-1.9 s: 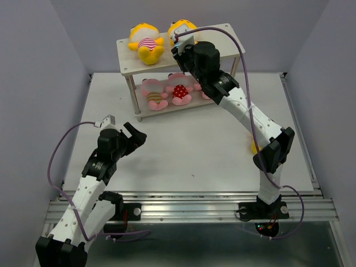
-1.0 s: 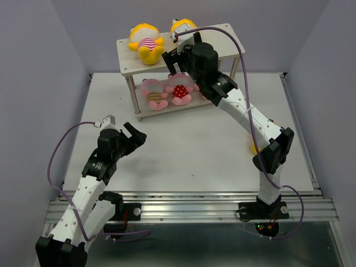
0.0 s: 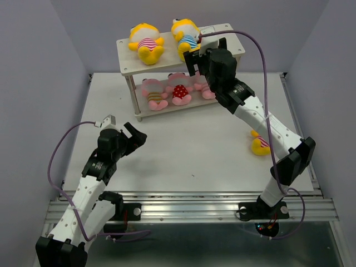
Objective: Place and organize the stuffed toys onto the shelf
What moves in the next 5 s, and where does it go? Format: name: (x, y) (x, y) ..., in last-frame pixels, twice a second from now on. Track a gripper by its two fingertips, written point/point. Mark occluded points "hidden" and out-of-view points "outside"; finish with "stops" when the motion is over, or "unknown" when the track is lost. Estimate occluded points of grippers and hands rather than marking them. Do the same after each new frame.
yellow plush with blue stripes: (187, 39) (187, 39) (185, 38) (185, 37) (186, 37) (185, 39) (181, 42) stops
robot's right gripper: (192, 57)/(214, 48) (193, 52)/(215, 43) (185, 53)/(205, 42) (182, 55)/(200, 44) (188, 53)/(190, 52) (190, 54)/(191, 53) (188, 58)/(189, 56) (189, 55)/(190, 54) (187, 55)/(190, 52) (184, 56)/(193, 45) (194, 55)/(212, 38)

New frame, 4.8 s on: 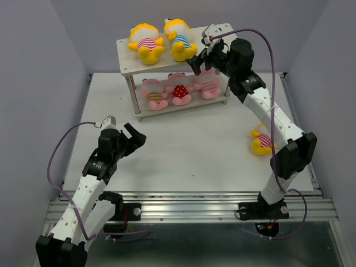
yellow plush with pink stripes: (266, 138) (266, 138) (266, 138) (268, 139) (268, 137) (268, 136) hidden (270, 57) (246, 43) (221, 32) (213, 31)
robot's left gripper: (130, 145)/(145, 136) (133, 143)/(147, 135) (136, 142)/(150, 134) (137, 142)/(150, 134) (137, 142)/(150, 134) (137, 142)/(150, 134) (137, 142)/(151, 134) (137, 142)/(151, 134) (137, 142)/(150, 134) stops
robot's right gripper: (185, 59)/(200, 41) (225, 73)/(248, 67) (240, 130)/(260, 137) (248, 144)/(263, 150) (251, 141)/(262, 146) (260, 144)/(261, 144) (266, 132)/(266, 132) (272, 97)/(273, 97) (255, 53)/(255, 53) (220, 44)/(220, 44) (217, 43)/(218, 43)

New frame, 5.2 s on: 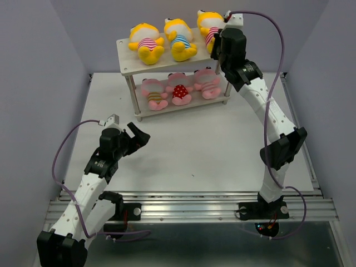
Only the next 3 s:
robot's left gripper: (135, 143)/(149, 135) (135, 143)/(148, 135) (135, 143)/(148, 135) (134, 143)/(148, 135) (134, 143)/(148, 135) (131, 144)/(145, 136) (127, 145)/(142, 136)
robot's right gripper: (217, 44)/(217, 44) (215, 43)/(218, 43) (212, 43)/(220, 44) (206, 44)/(219, 45) (208, 47)/(230, 49) (237, 92)/(257, 100) (240, 121)/(258, 129)

